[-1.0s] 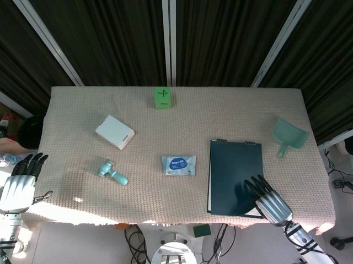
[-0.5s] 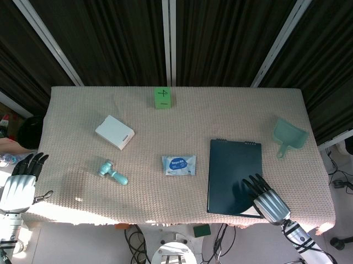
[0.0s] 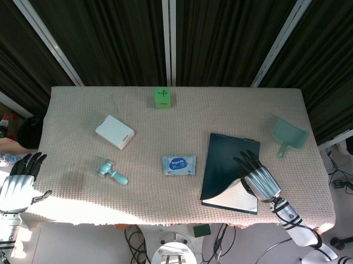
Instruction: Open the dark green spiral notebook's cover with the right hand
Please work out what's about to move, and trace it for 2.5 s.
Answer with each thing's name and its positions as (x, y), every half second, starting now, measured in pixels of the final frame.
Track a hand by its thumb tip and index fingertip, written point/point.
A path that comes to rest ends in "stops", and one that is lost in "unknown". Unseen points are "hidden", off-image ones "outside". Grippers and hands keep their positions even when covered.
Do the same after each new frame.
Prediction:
dark green spiral notebook: (231, 173) (230, 169) (236, 148) (236, 142) (232, 147) (232, 147)
right robot hand: (239, 173)/(233, 158) (249, 128)/(246, 122) (267, 98)/(272, 93) (270, 84)/(276, 80) (257, 98)/(272, 65) (291, 169)/(298, 139)

